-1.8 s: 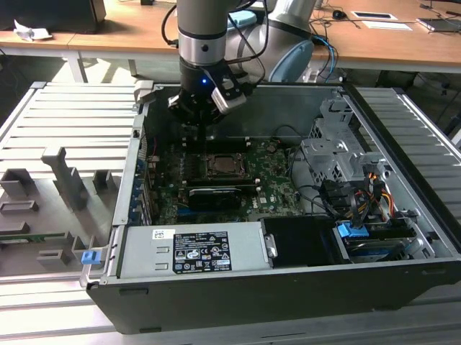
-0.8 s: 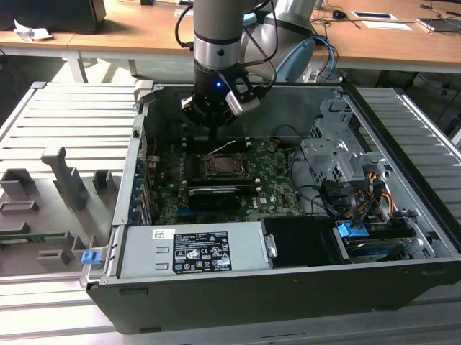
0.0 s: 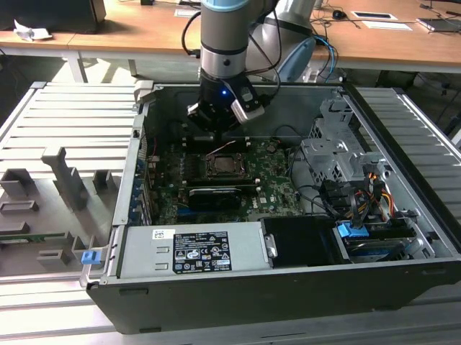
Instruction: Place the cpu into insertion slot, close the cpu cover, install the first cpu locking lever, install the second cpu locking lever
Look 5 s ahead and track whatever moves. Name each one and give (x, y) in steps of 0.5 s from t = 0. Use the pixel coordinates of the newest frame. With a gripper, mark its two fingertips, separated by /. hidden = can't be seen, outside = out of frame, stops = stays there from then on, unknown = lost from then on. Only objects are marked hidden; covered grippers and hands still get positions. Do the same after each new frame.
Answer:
gripper: (216, 146)/(216, 146) (219, 147)/(219, 147) (221, 147)/(221, 147) (224, 148)/(224, 148) (226, 149)/(226, 149) (229, 149)/(228, 149) stops

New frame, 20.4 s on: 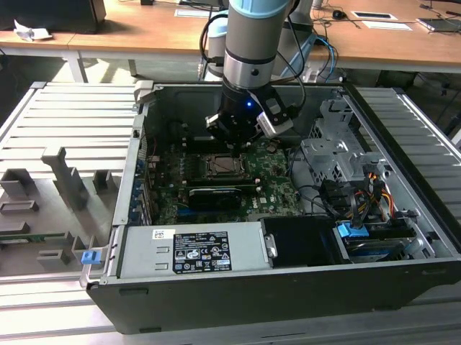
gripper: (235, 158)/(234, 158) (235, 161)/(235, 161) (235, 162)/(235, 162) (235, 162)/(235, 162) (236, 164)/(235, 164) (236, 164)/(235, 164) (236, 164)/(235, 165) (236, 165)/(236, 165) stops

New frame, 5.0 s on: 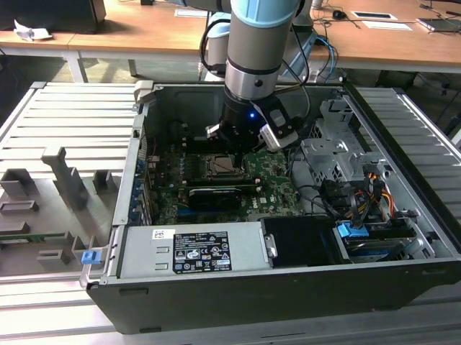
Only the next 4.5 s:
gripper: (236, 168)/(236, 168) (236, 169)/(236, 169) (236, 170)/(236, 170) (235, 170)/(235, 171) (234, 171)/(234, 171) (233, 171)/(233, 171) (233, 171)/(233, 171) (233, 171)/(232, 171) (231, 171)/(231, 171) (227, 172)/(227, 172)

